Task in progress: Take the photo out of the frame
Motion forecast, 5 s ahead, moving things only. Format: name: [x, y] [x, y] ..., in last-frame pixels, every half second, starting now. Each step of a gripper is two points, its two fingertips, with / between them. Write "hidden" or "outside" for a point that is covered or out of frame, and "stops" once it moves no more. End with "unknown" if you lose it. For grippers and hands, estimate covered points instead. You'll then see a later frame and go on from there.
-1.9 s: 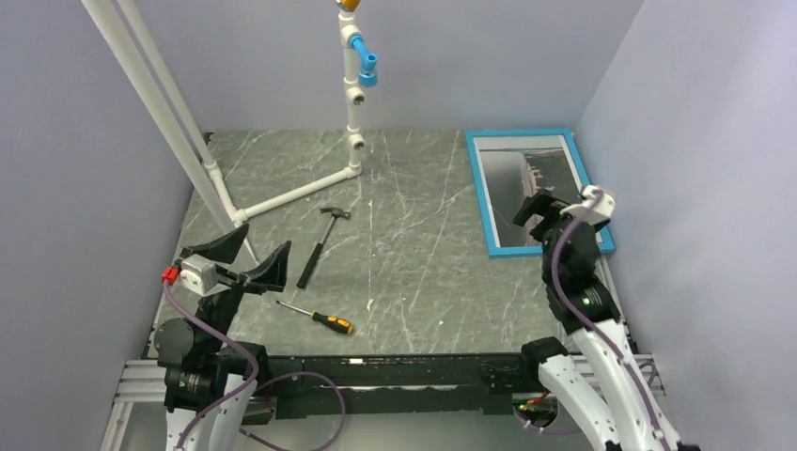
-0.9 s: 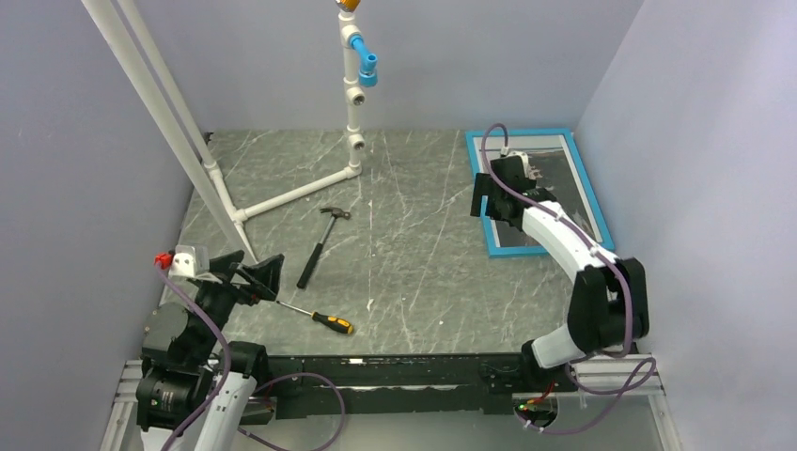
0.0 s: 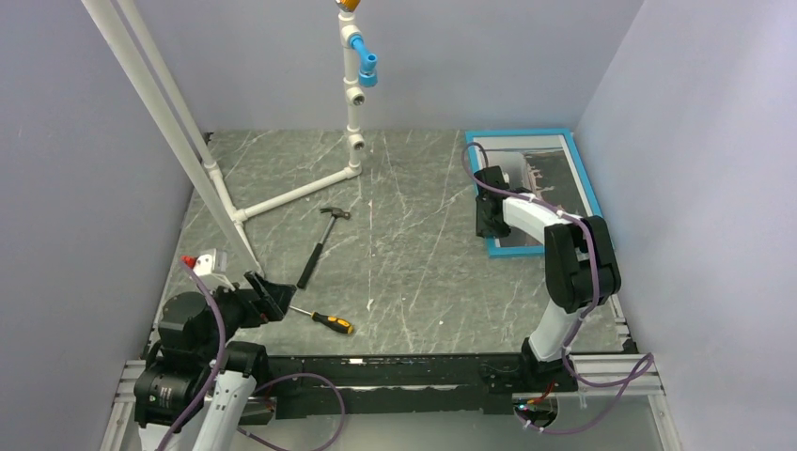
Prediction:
blue picture frame with photo: [538, 192] [538, 192] [523, 199] [484, 213] [460, 224] [460, 224] [460, 224] [459, 225] [454, 234] [450, 234] [444, 238]
robot's left gripper: [262, 290]/[294, 285] [275, 296]/[304, 290] [290, 301]/[315, 294] [326, 308]/[343, 300] [355, 300]/[375, 292] [362, 284]/[382, 273] [351, 301]/[370, 288] [347, 308]/[366, 294] [355, 305]/[371, 290] [376, 288]/[392, 273] [387, 279]/[402, 264]
robot's right gripper: [485, 235]/[496, 235] [485, 237]/[493, 236] [468, 239]/[475, 238] [427, 265]/[433, 264] [405, 283]/[406, 283] [407, 278]/[419, 277] [398, 279]/[412, 277] [402, 279]/[404, 279] [402, 292]/[405, 292] stops

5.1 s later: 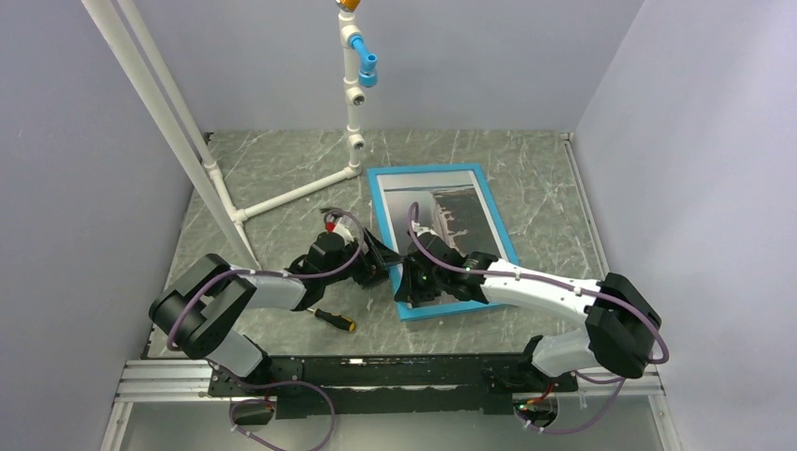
blue picture frame with photo: [442, 239] [437, 241] [427, 246] [416, 252] [408, 254] [405, 254] [400, 250] [391, 244] [378, 241] [364, 230] [386, 225]
robot's left gripper: [390, 273]/[404, 259] [400, 269]/[403, 265] [386, 271]/[391, 267] [370, 278]/[376, 274] [365, 280]/[370, 276] [360, 278]/[366, 274] [360, 278]/[365, 274] [349, 272]/[365, 262] [326, 265]/[345, 256] [322, 260]/[338, 251] [329, 256]/[346, 241]
robot's right gripper: [398, 298]/[401, 297] [402, 300]/[407, 299] [400, 298]/[431, 277] [366, 313]/[401, 282] [355, 331]/[391, 303] [357, 332]/[384, 311] [366, 320]/[377, 311] [372, 307]/[381, 300] [383, 300]/[393, 291] [378, 297]/[389, 288] [413, 273]/[424, 267]

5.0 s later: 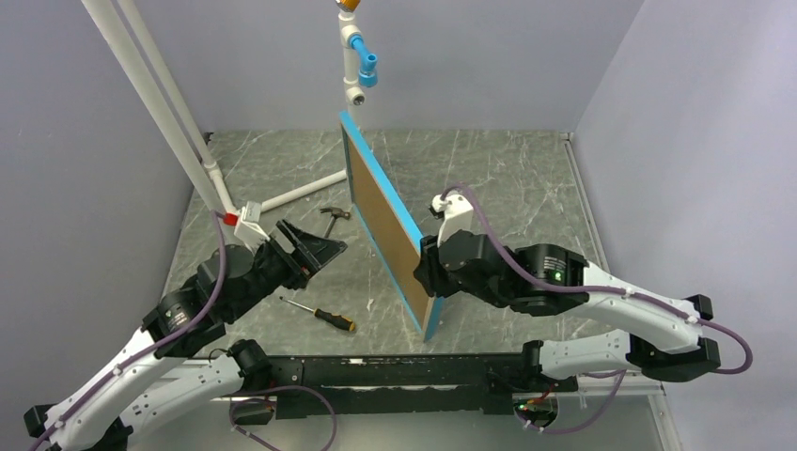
blue picture frame with photo: [389, 224] [414, 238] [430, 225] [449, 190] [451, 190] [455, 208] stops
black and yellow screwdriver: [323, 315] [323, 315] [323, 315] [323, 315] [323, 315] [323, 315] [323, 315] [323, 315] [323, 315] [323, 315] [349, 312]
robot's left gripper: [328, 257]/[345, 242] [313, 267]/[328, 252] [311, 281]/[331, 265] [323, 290]/[347, 280] [311, 294]/[334, 287] [308, 298]/[331, 291] [310, 311]/[334, 301] [305, 319]/[326, 306] [285, 318]/[302, 299] [280, 322]/[297, 299] [307, 304]/[333, 293]
robot's right gripper: [415, 273]/[426, 268] [460, 276]/[469, 275] [471, 268]/[480, 272] [482, 230]/[490, 236] [487, 242]/[498, 254] [486, 263]/[515, 282] [385, 307]/[414, 294] [343, 346]/[367, 319] [337, 339]/[353, 316] [345, 332]/[350, 324] [375, 313]/[381, 307]

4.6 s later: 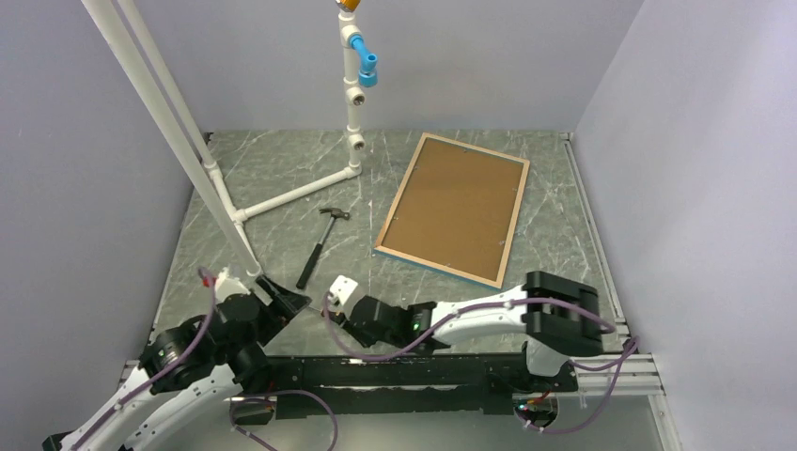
black and yellow screwdriver: [329, 316] [357, 310] [361, 310] [359, 310] [356, 313] [355, 308] [354, 304] [353, 301] [353, 297] [354, 293] [350, 291]
robot's left gripper: [289, 318]/[309, 298] [316, 299]/[341, 289] [330, 278]/[360, 291] [342, 273]/[358, 304] [354, 285]/[361, 321] [355, 307]/[356, 312] [356, 298]/[357, 304] [355, 296]/[357, 303] [353, 300]/[354, 306] [351, 284]/[358, 305] [353, 292]/[353, 292]
robot's right gripper: [348, 328]/[354, 319] [381, 320]/[387, 314] [384, 324]/[390, 318] [382, 320]/[387, 314] [372, 320]/[376, 314] [370, 310]/[374, 303] [357, 317]/[373, 303] [345, 297]/[352, 295] [344, 299]/[349, 298] [353, 292]/[357, 291] [356, 287]/[364, 283]

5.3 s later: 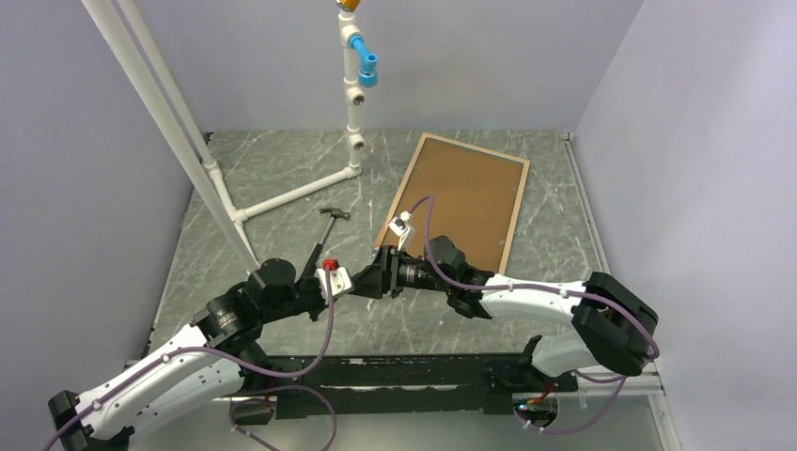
black and yellow screwdriver: [346, 290] [347, 283] [347, 282] [410, 245] [437, 223] [429, 204] [421, 207] [414, 211] [413, 217] [422, 223] [418, 223]
robot's left gripper: [348, 289]/[349, 290] [348, 290]/[348, 290] [346, 290]/[347, 292] [331, 257]/[355, 286] [346, 285]/[373, 286] [368, 270]/[382, 266] [375, 265]/[386, 261] [378, 259]/[389, 254] [377, 258]/[389, 253] [368, 271]/[387, 265] [361, 277]/[380, 270]
robot's right gripper: [344, 290]/[355, 287] [344, 278]/[352, 277] [344, 278]/[350, 278] [411, 237]/[419, 240] [440, 211]/[449, 215] [427, 194]/[436, 197] [417, 193]/[426, 195] [409, 200]/[418, 202] [406, 212]/[416, 213] [421, 212]/[432, 213] [410, 224]/[421, 224]

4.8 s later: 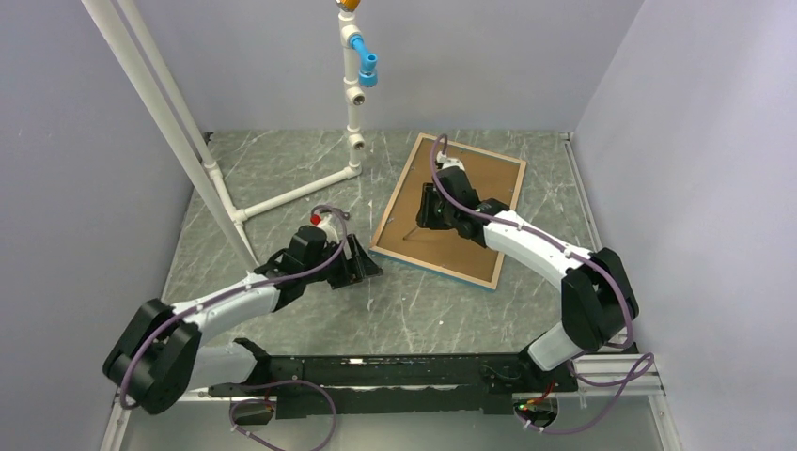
black and yellow screwdriver: [421, 224] [412, 222] [402, 205] [402, 201] [413, 196] [405, 199] [401, 201] [393, 202] [406, 205] [440, 228] [479, 246]
robot's left gripper: [363, 278]/[381, 271] [359, 284]/[380, 277] [355, 289]/[378, 283] [351, 291]/[375, 287] [357, 289]/[380, 284] [362, 286]/[384, 281] [362, 287]/[384, 281] [360, 290]/[382, 285] [360, 289]/[382, 284] [358, 294]/[380, 287] [392, 292]/[414, 276]
robot's right gripper: [417, 219]/[427, 220] [409, 215]/[419, 215] [400, 197]/[411, 197] [401, 191]/[411, 191] [411, 187]/[421, 187] [400, 191]/[410, 191] [399, 194]/[409, 194] [391, 196]/[401, 194] [400, 202]/[411, 200] [443, 224]/[455, 222] [476, 232]/[489, 233]

